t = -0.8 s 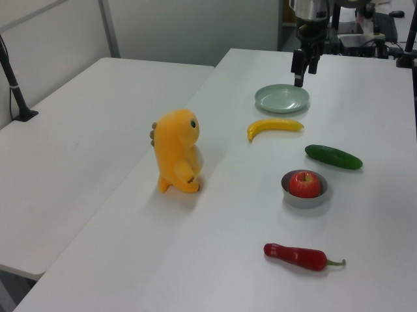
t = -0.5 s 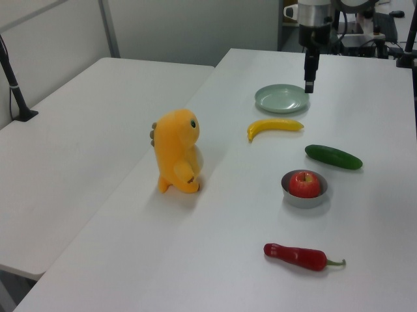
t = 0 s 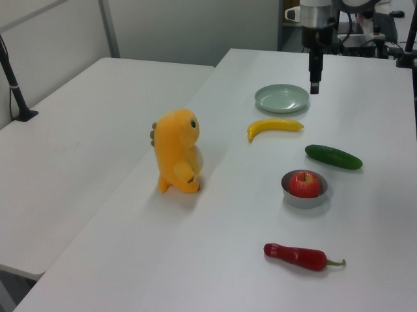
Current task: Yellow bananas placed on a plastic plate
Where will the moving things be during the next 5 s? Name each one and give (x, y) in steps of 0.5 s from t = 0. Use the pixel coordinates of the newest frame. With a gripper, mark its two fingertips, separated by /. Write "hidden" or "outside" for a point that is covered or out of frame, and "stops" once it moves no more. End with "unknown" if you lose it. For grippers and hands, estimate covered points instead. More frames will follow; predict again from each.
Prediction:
yellow banana: (274, 125) (274, 125) (274, 125) (274, 125) (274, 125) (274, 124) (267, 114) (266, 95) (278, 82) (282, 95) (282, 97)
gripper: (315, 81)/(315, 94) (316, 81)/(316, 95) (296, 85)/(294, 100) (292, 97)/(290, 113) (284, 113)/(280, 130) (282, 122)/(281, 128) (275, 115)/(273, 121) (275, 100)/(272, 105) (288, 85)/(284, 89) (295, 88)/(290, 96) (296, 79)/(286, 93)

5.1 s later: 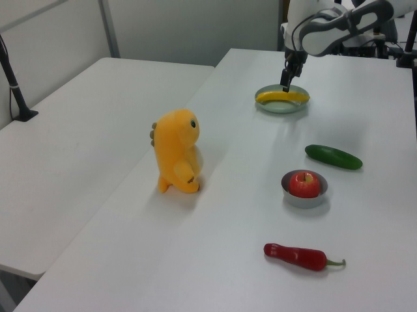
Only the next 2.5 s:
gripper: (296, 77)/(286, 92) (294, 61)/(283, 72) (296, 67)/(285, 79) (303, 79)/(292, 90) (310, 91)/(303, 105) (310, 87)/(306, 103)

